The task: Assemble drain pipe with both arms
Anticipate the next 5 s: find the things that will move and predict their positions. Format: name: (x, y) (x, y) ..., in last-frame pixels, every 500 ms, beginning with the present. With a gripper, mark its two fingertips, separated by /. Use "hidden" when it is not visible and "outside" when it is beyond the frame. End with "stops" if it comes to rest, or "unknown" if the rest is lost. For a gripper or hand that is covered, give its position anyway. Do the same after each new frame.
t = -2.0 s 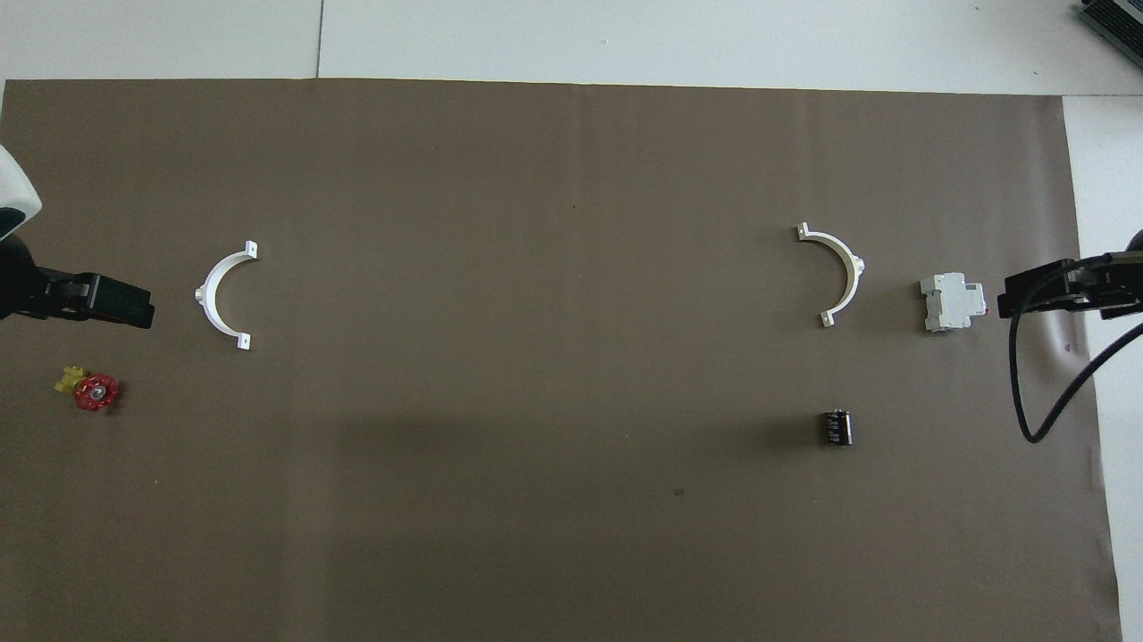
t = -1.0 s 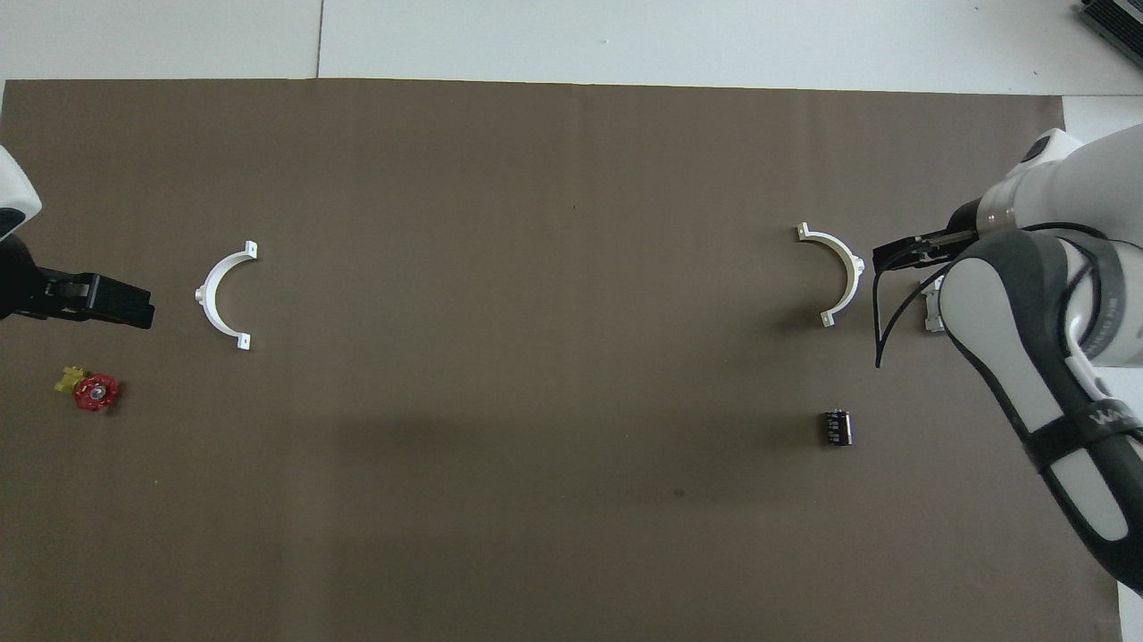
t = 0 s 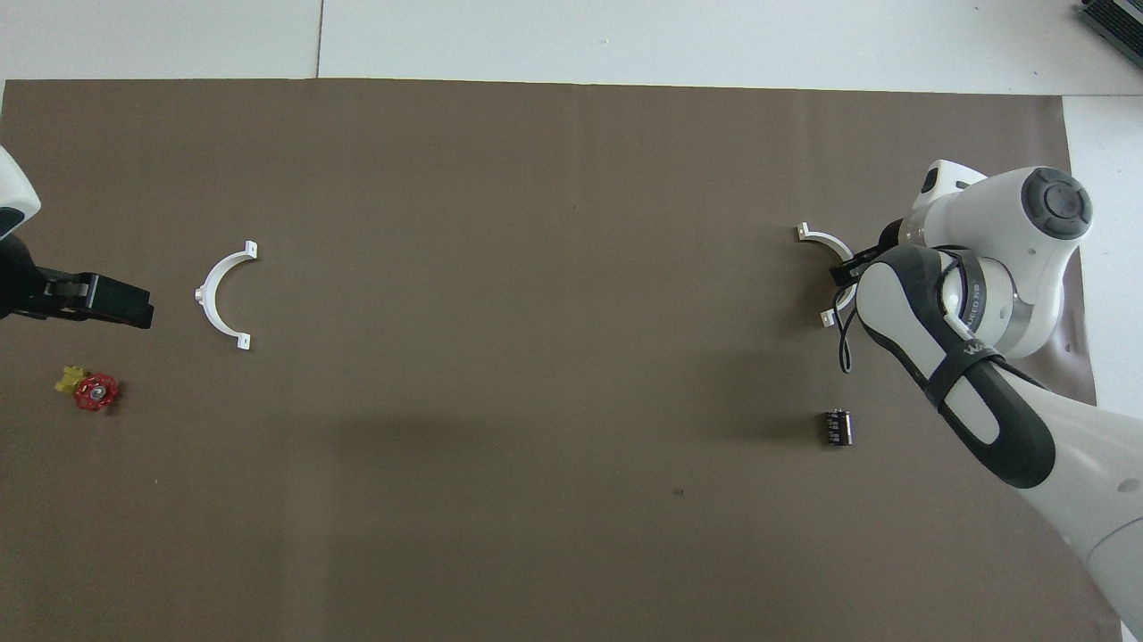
white half-ring pipe clamp: (832, 275) (831, 270) (732, 248) (606, 284) (573, 304) (568, 308) stops
robot's left gripper: (140, 314)/(41, 306) (139, 314)/(40, 306) (138, 314)/(39, 306) (138, 313)/(39, 306) (137, 313)/(39, 306) (137, 313)/(39, 306) (138, 313)/(39, 306) (140, 313)/(41, 306) (143, 294)/(52, 292) (167, 277)/(87, 278) (193, 272)/(122, 275)
robot's right gripper: (871, 256)/(833, 275) (856, 256)/(844, 262) (754, 245)/(741, 246) (625, 291)/(611, 290) (594, 307)/(581, 307) (593, 308)/(580, 308) (596, 312)/(567, 313) (633, 281)/(568, 280) (774, 230)/(703, 220) (931, 243)/(850, 229) (1057, 306)/(964, 293)

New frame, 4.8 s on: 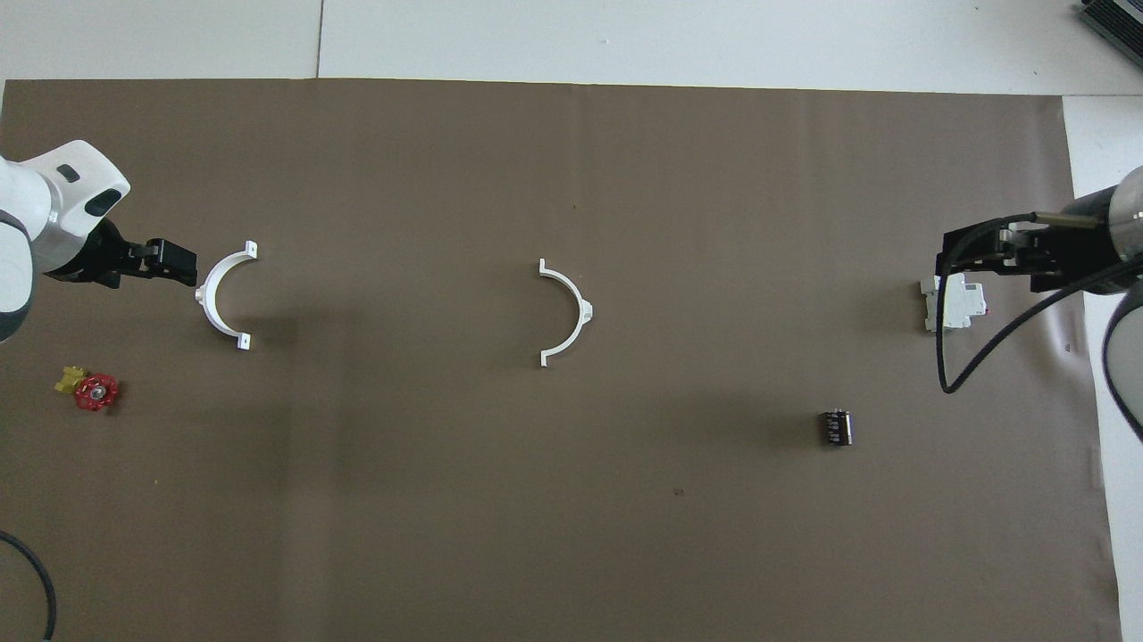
white half-ring pipe clamp: (225, 294) (225, 294) (225, 294) (225, 294) (225, 294) (224, 288) (234, 283) (295, 286) (360, 296) (422, 305) (455, 294)
robot's left gripper: (186, 275)/(113, 277) (200, 265)/(132, 269) (220, 277)/(156, 285) (221, 278)/(158, 287) (222, 279)/(162, 288) (212, 284)/(181, 288) (205, 284)/(191, 285) (281, 283)/(267, 286) (348, 294)/(334, 295) (405, 299)/(391, 299) (437, 290)/(423, 292)
robot's right gripper: (1031, 282)/(942, 268) (1049, 308)/(956, 300) (1036, 308)/(944, 302) (1044, 308)/(952, 302) (1044, 308)/(952, 302) (1044, 308)/(952, 302) (1067, 288)/(971, 282) (1065, 290)/(969, 284) (1064, 301)/(968, 295) stops

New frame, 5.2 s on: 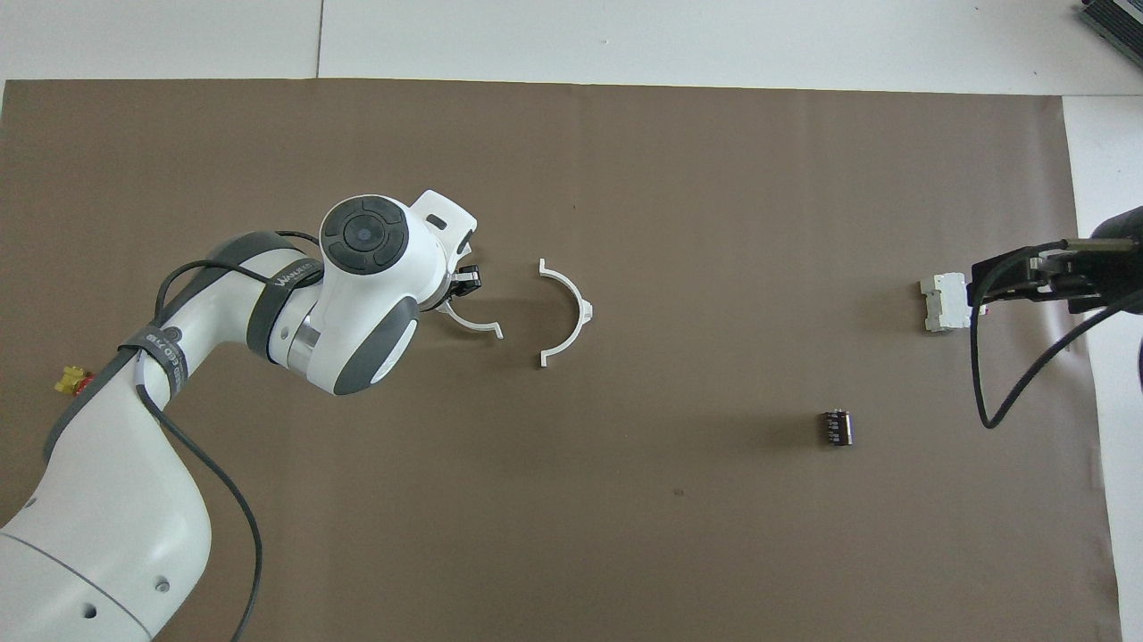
white half-ring pipe clamp: (466, 291) (498, 306) (500, 309) (518, 318) (525, 319) stops
robot's left gripper: (444, 292)/(431, 295) (476, 307)/(463, 308) (475, 307)/(461, 307) (494, 316)/(480, 316) (500, 317)/(487, 316) (504, 316)/(491, 315) (507, 314)/(493, 314) (507, 314)/(493, 314) (509, 308)/(495, 307) (517, 307)/(486, 306) (524, 299)/(463, 297)

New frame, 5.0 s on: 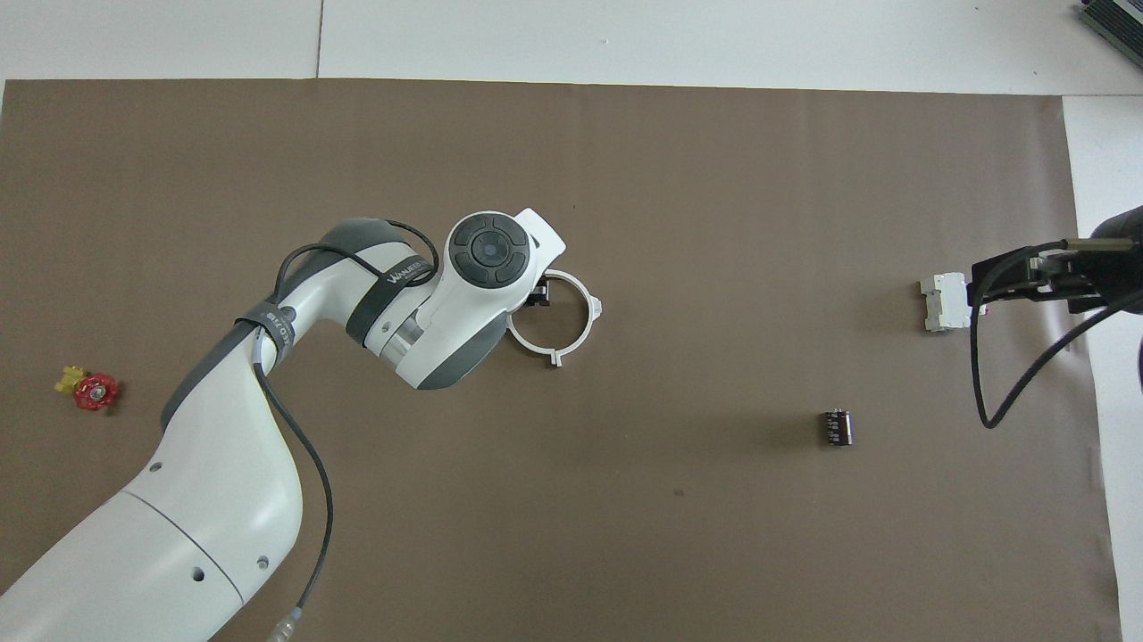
robot's left gripper: (522, 297)/(461, 295) (487, 273)/(421, 274) (435, 259)/(363, 261) (306, 242)/(226, 241) (200, 254)/(113, 248) (133, 264)/(39, 270) (118, 294)/(17, 300) (112, 313)/(9, 316) (130, 302)/(34, 301) (134, 298)/(38, 297) (143, 298)/(48, 296)

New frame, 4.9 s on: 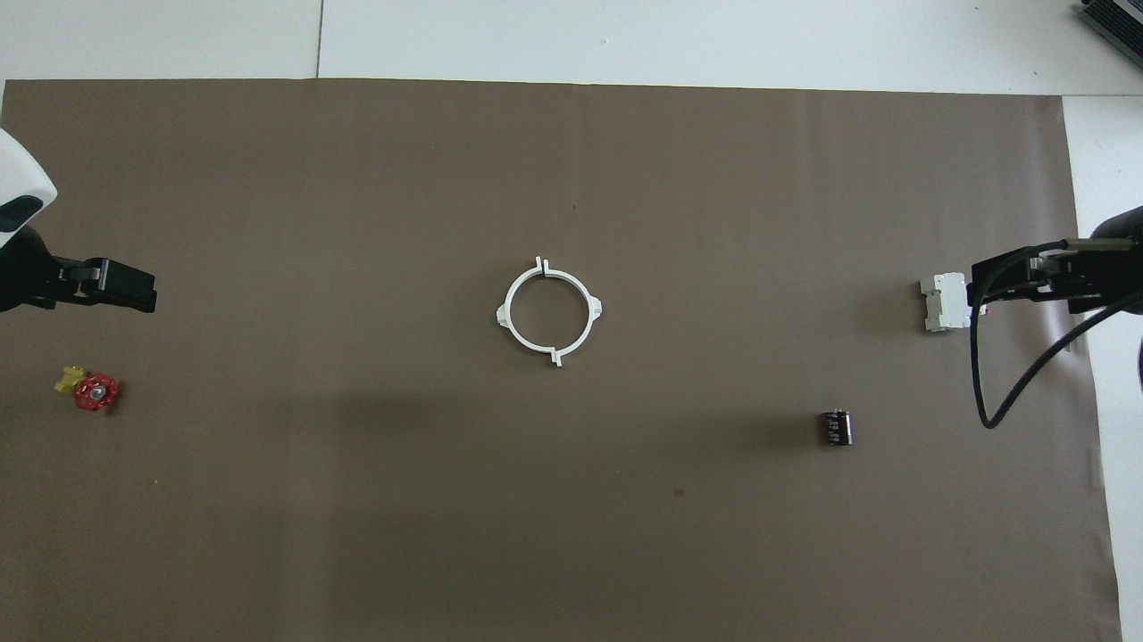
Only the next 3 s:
robot's left gripper: (143, 298)/(48, 296) (135, 294)/(38, 291) (126, 289)/(27, 287) (103, 310)/outside (92, 316)/outside stops

